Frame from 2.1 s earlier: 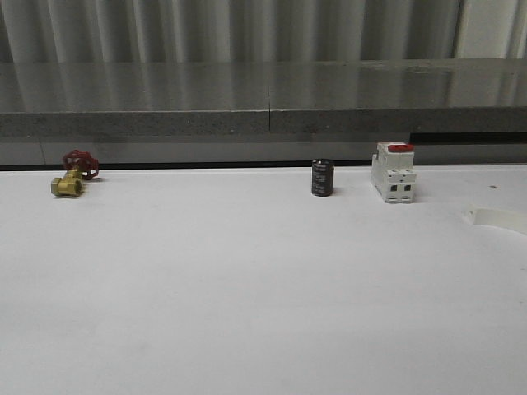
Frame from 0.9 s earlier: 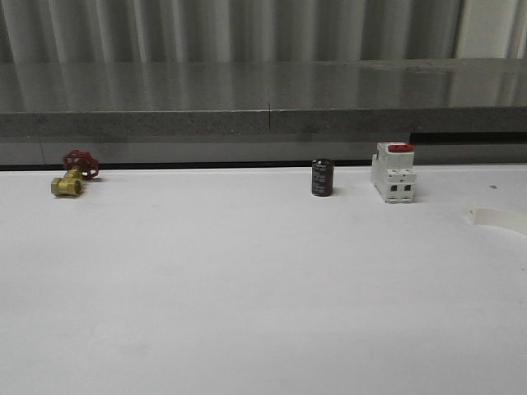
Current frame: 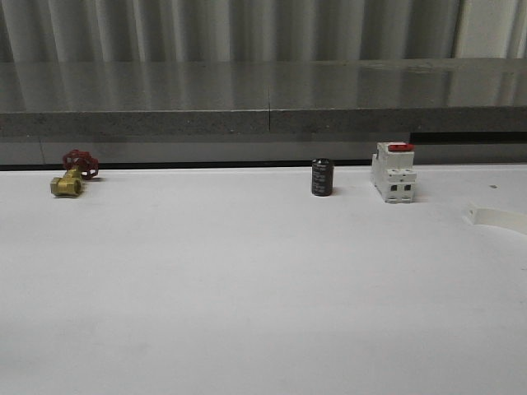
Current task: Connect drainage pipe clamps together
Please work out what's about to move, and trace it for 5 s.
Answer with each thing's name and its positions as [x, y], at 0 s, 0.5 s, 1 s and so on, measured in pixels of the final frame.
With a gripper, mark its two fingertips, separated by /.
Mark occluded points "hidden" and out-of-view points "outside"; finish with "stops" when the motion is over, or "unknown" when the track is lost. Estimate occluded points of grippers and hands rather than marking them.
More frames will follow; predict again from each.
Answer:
white half-ring pipe clamp: hidden hidden hidden hidden [93, 212] [170, 221] [173, 251] stops
robot's left gripper: outside outside outside outside [49, 222]/[63, 221] [137, 231]/[150, 230] [134, 222]/[168, 217] [84, 97]/[85, 97] outside outside outside

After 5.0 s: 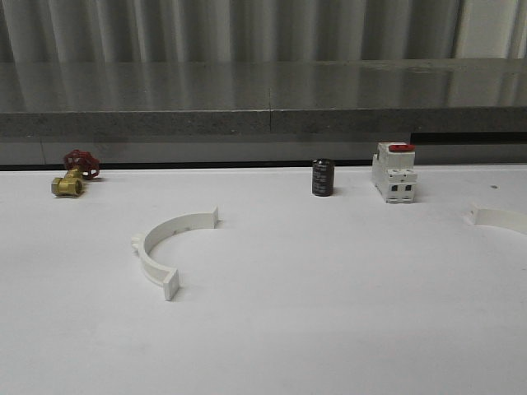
white half-ring pipe clamp: [522, 235] [522, 235] [522, 235] [522, 234] [523, 229] [503, 220] [398, 204] [302, 224] [255, 241] [227, 251] [220, 253]
robot's right gripper: outside outside outside outside outside outside [412, 211]/[433, 215] [329, 228]/[350, 235] [278, 238]/[297, 241] [254, 249]/[272, 252] [245, 257]/[264, 262]

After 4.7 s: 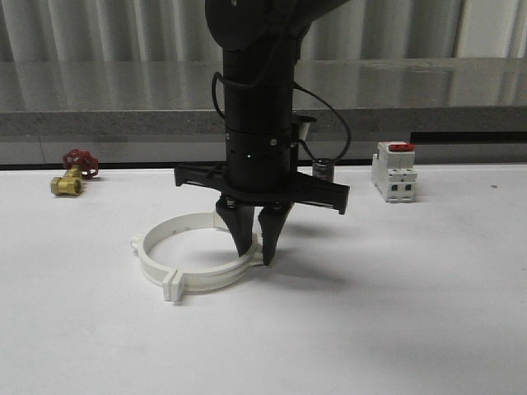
robot's right gripper: [248, 258]/[266, 262] [234, 253]/[265, 262] [248, 164]/[277, 162] [360, 144]/[360, 144] [520, 105]/[520, 105] outside outside stops

